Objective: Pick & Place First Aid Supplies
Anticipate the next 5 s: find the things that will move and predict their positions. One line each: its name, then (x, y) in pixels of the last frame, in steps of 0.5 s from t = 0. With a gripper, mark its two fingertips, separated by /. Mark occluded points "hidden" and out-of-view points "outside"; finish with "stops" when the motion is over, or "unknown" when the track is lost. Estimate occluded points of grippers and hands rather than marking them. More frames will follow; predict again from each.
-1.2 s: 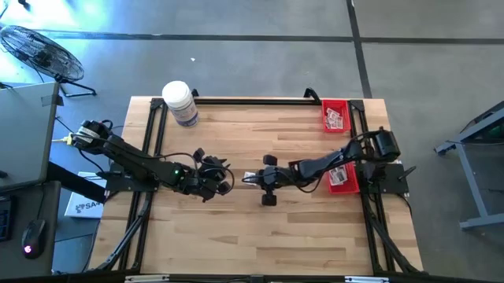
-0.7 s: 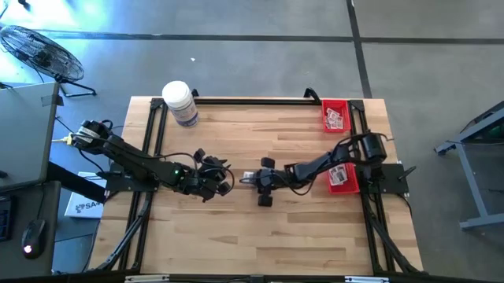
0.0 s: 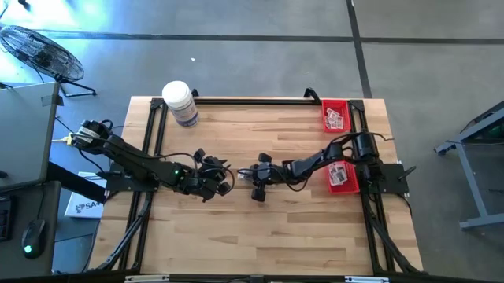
small white packet: (246, 177) hidden hidden hidden hidden hidden hidden (339, 175) stops
robot's left gripper: (227, 160)/(230, 164) (227, 161)/(230, 165) (228, 161)/(231, 165) (228, 161)/(231, 165) (228, 161)/(231, 165) (228, 161)/(231, 165) (228, 161)/(231, 165) (228, 162)/(231, 166) (234, 148)/(236, 152) (212, 140)/(214, 144) (200, 144)/(202, 148)
robot's right gripper: (252, 178)/(252, 178) (265, 174)/(265, 174) (342, 168)/(342, 168) (344, 175)/(344, 175) (336, 177)/(336, 177) (336, 182)/(336, 182) (339, 176)/(340, 174) (324, 164)/(327, 159) (295, 165)/(295, 164) (306, 151)/(306, 151) (319, 155)/(319, 155)

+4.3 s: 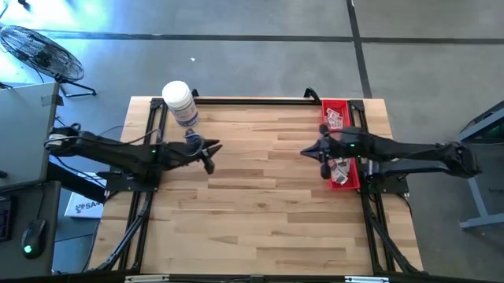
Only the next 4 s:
robot's left gripper: (220, 141)/(223, 145) (204, 142)/(206, 147) (199, 150)/(200, 155) (202, 168)/(202, 168) (203, 163)/(203, 164) stops
robot's right gripper: (300, 154)/(300, 153) (315, 155)/(315, 155) stops

